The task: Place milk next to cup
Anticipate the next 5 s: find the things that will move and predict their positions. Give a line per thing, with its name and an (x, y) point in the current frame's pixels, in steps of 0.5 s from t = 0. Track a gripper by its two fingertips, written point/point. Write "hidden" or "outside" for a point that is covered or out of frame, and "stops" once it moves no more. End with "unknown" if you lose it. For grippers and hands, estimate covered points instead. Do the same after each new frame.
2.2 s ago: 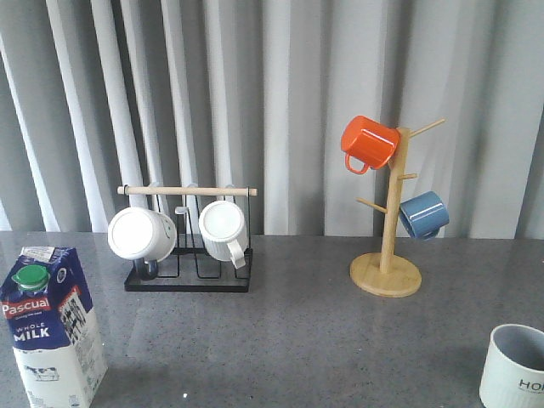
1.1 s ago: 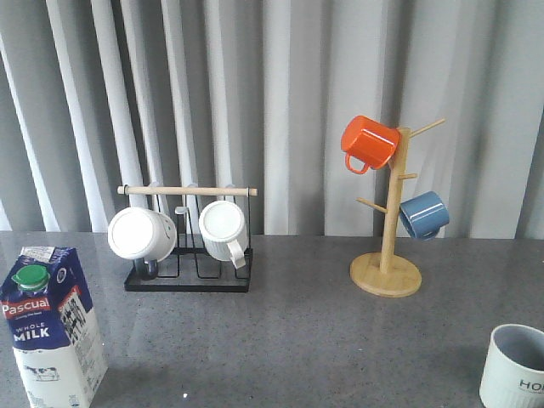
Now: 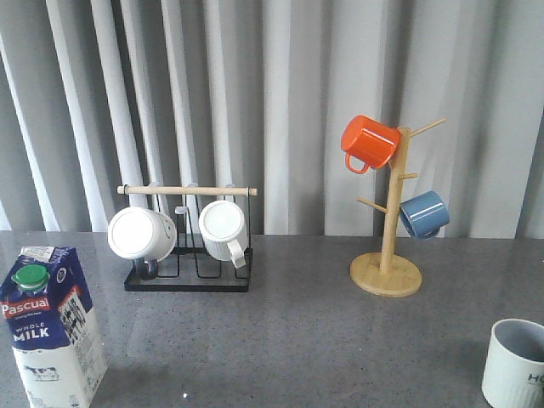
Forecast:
white HOME mug: (522, 367) (518, 356) (489, 339) (443, 319) (396, 299) (346, 335) (331, 357) (338, 364) stops
robot's right gripper: outside outside outside outside (462, 302)/(464, 301) (391, 359)/(393, 359) (381, 381)/(382, 381) (388, 381)/(392, 381) (379, 387)/(399, 385) (407, 378)/(429, 376) (434, 341)/(456, 335)

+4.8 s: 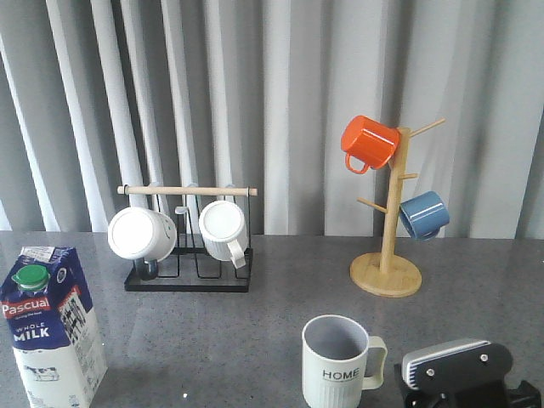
robot's left gripper: outside outside outside outside outside outside outside outside/(25, 317) outside/(21, 291) outside/(12, 284) outside
robot's right gripper: (413, 372)/(435, 366) (499, 279)/(522, 274) outside stops

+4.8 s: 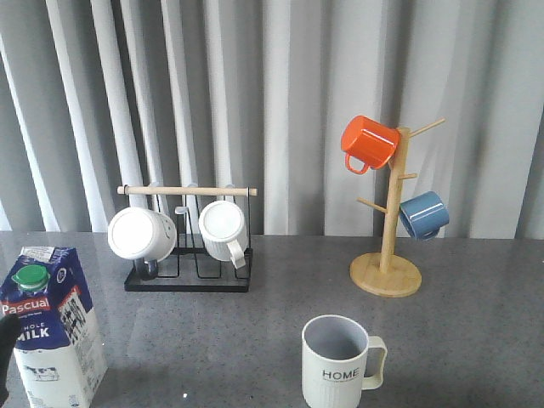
blue and white milk carton: (55, 330) (55, 330) (55, 330) (55, 330) (55, 330) (54, 329) (54, 327) (53, 318) (59, 293) (116, 282) (194, 298)
robot's left gripper: outside outside/(15, 335) outside/(22, 339) outside/(43, 329) (20, 313)/(70, 310) (6, 305)/(55, 300) (28, 302)/(58, 301) (29, 302)/(59, 301) outside/(30, 256) (88, 240)/(118, 240) (184, 265)/(213, 267)

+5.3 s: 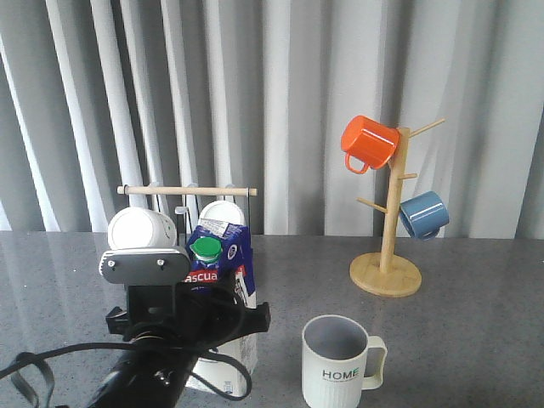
blue and white milk carton: (220, 306) (235, 316) (236, 328) stops
robot's left gripper: (201, 274)/(232, 273) (212, 286)/(242, 281) (221, 300)/(251, 295) (221, 299)/(252, 295) (221, 300)/(252, 295) (222, 298)/(253, 294) (206, 300)/(266, 293) (196, 249)/(261, 245) (113, 181)/(119, 181) outside (25, 62)/(25, 62)

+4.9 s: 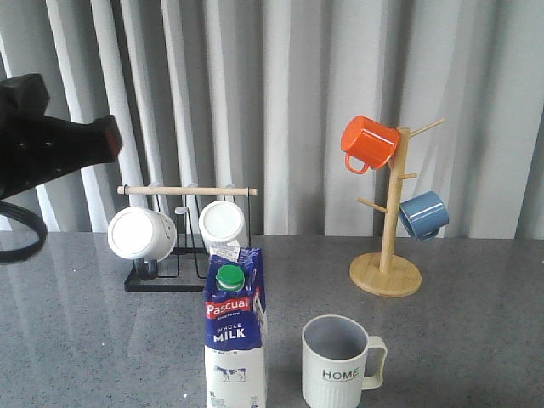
robot's left gripper: (12, 70)/(12, 70) outside outside outside outside outside stops

